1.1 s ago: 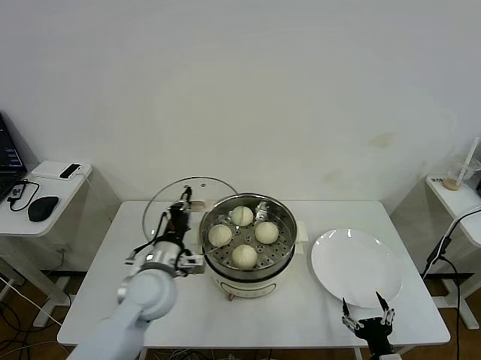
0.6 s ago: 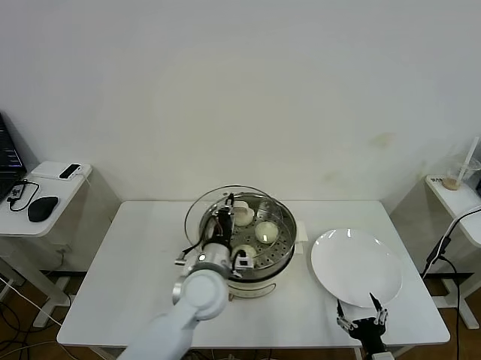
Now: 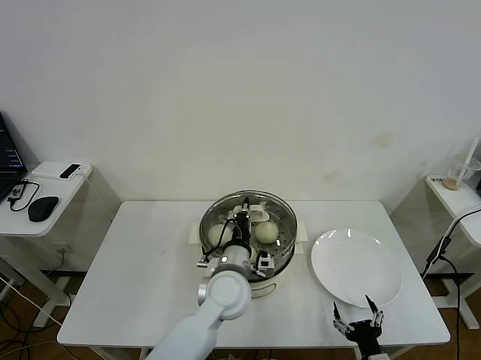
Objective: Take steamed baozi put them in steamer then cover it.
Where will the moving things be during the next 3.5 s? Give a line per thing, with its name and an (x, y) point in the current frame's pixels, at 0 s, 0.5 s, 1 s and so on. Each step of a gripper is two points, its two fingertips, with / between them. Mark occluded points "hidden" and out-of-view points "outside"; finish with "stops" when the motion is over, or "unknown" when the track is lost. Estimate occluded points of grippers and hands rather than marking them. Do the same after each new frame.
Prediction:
robot's left gripper: (247, 198)/(247, 200) (246, 199)/(246, 201) (247, 201)/(247, 203) (246, 203)/(247, 204) (246, 203)/(247, 205) (246, 200)/(248, 214) (232, 206)/(240, 229) (169, 225)/(201, 242)

